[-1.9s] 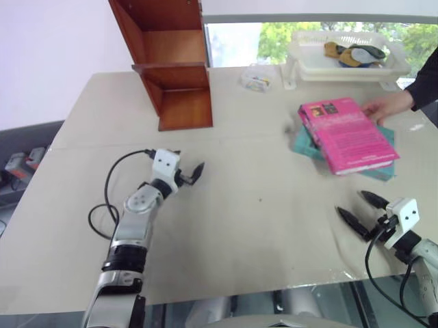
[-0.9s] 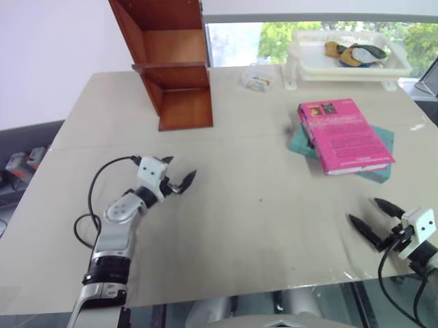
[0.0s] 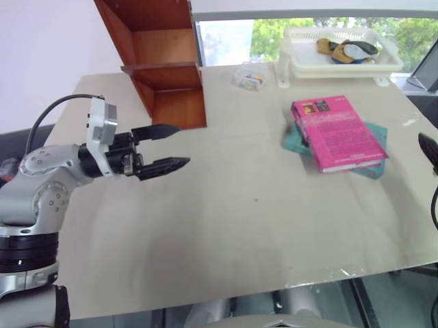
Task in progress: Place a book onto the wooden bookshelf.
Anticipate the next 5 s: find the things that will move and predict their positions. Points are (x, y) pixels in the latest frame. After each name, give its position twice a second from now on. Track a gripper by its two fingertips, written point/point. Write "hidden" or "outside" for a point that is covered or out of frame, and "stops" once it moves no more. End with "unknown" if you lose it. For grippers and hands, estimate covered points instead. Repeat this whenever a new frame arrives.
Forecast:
pink book: (339, 133) (340, 133) (337, 131) (334, 130) (332, 130) (314, 130) (291, 129) (276, 129) (274, 129) (271, 130) (266, 131)
teal book: (336, 144) (337, 143) (334, 142) (332, 140) (330, 140) (313, 139) (291, 139) (277, 138) stops
left gripper: (181, 128)/(190, 159) (185, 136)/(188, 172) (184, 143)/(189, 179) (184, 145)/(189, 180) (181, 144)/(187, 180) (178, 144)/(185, 180) (176, 144)/(183, 180) (175, 144)/(181, 180) (174, 144)/(182, 180) (175, 146)/(183, 181) (178, 144)/(188, 172)
right gripper: (419, 133)/(437, 130) (373, 111)/(394, 111) (379, 111)/(396, 115) (383, 110)/(389, 117) (376, 113)/(382, 130) (354, 121)/(359, 135) (328, 130)/(332, 138) (310, 137)/(313, 141) (322, 104)/(326, 110) (283, 115)/(289, 119) (292, 125)/(301, 120)

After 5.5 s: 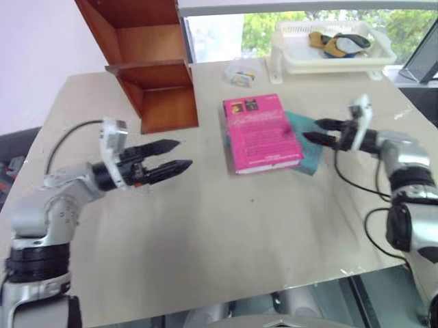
pink book: (262, 133) (266, 133) (271, 134) (274, 134) (278, 131) (305, 72) (292, 20) (252, 21) (213, 36) (174, 51) (171, 52)
teal book: (278, 139) (281, 139) (286, 139) (289, 139) (289, 139) (288, 139) (289, 139) (288, 139) (287, 138) stops
left gripper: (181, 142)/(193, 162) (214, 145)/(220, 160) (239, 145)/(239, 159) (258, 145)/(254, 158) (258, 145)/(256, 154) (271, 108)/(267, 105) (255, 39)/(251, 32) (221, 32)/(220, 21) (188, 45)/(187, 31) (155, 57)/(155, 41) (165, 91)/(147, 58)
right gripper: (302, 134)/(314, 122) (323, 155)/(336, 133) (334, 180)/(349, 149) (343, 200)/(360, 162) (344, 198)/(361, 160) (351, 185)/(368, 146) outside outside outside outside outside

